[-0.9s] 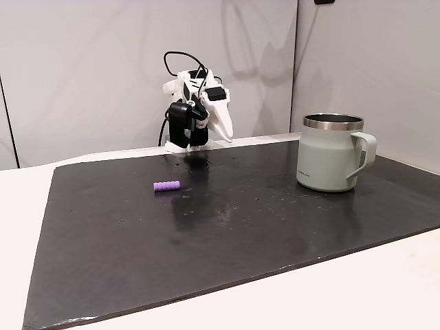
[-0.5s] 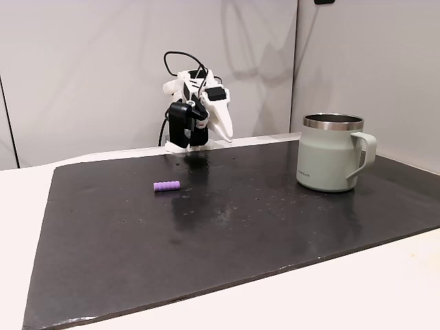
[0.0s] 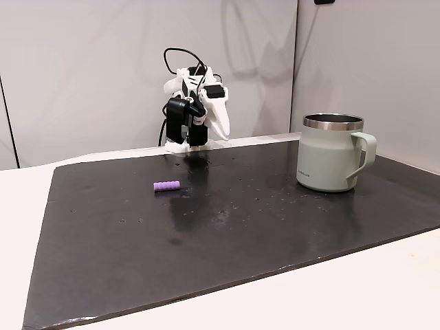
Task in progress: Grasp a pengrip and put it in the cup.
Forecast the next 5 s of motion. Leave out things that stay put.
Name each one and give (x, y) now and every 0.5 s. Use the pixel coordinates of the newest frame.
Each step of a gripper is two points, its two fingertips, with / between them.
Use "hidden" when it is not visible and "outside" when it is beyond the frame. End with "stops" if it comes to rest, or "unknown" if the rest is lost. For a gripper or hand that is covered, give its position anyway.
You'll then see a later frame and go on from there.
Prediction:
purple pen grip: (167, 186) (167, 186) (167, 186) (167, 186) (167, 186) (167, 186) (167, 186) (167, 186) (167, 185) (170, 151) (166, 100)
white robot gripper: (228, 136)/(226, 140) (214, 106)/(213, 110) (195, 88)/(195, 91) (179, 97)/(177, 101) (175, 115)/(168, 120) (164, 145)/(158, 145) (164, 167)/(160, 164) (164, 186)/(162, 179) (163, 189)/(162, 183) (166, 153)/(166, 149) (162, 101)/(163, 98)

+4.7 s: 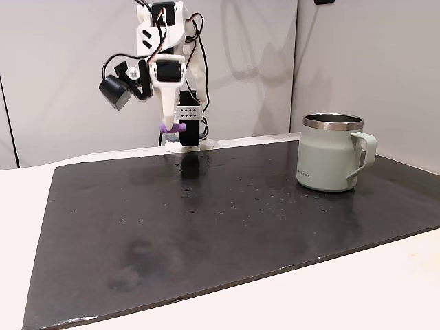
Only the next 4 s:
purple pen grip: (173, 128) (162, 81) (174, 50) (223, 46) (276, 48) (315, 51) (338, 67) (349, 102) hidden
white robot gripper: (168, 129)/(169, 126) (158, 82)/(159, 80) (169, 49)/(170, 50) (219, 46)/(216, 47) (274, 48)/(268, 49) (314, 51)/(308, 53) (338, 67)/(332, 70) (357, 60)/(340, 76) (364, 40)/(338, 68)

